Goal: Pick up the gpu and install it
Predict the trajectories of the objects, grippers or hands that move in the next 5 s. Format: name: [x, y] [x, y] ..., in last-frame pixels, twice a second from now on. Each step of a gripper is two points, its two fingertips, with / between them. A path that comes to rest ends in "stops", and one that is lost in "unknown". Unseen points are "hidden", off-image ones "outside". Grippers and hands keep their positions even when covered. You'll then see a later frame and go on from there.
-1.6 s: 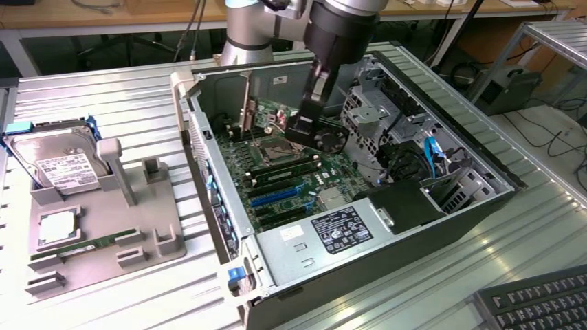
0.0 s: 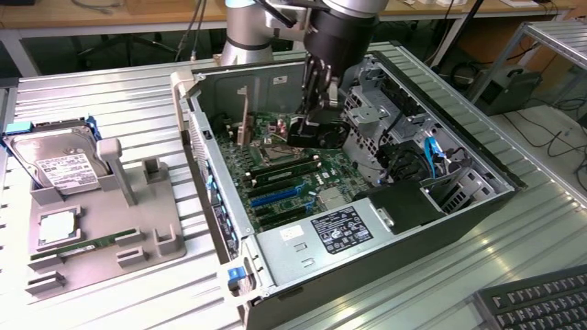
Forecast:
graphics card with black fan: [293, 132] [293, 134] [293, 137] [292, 139] [291, 141] [290, 144] [288, 152] [285, 158] [282, 163] [280, 168] [279, 172]
gripper: [306, 125]/[307, 133] [305, 126]/[308, 134] [305, 127]/[308, 135] [304, 128]/[308, 136] [303, 129]/[308, 137] [301, 133]/[306, 140] [298, 141]/[303, 149] [293, 149]/[298, 157] [291, 153]/[296, 161] [290, 159]/[294, 167] [289, 163]/[293, 171]

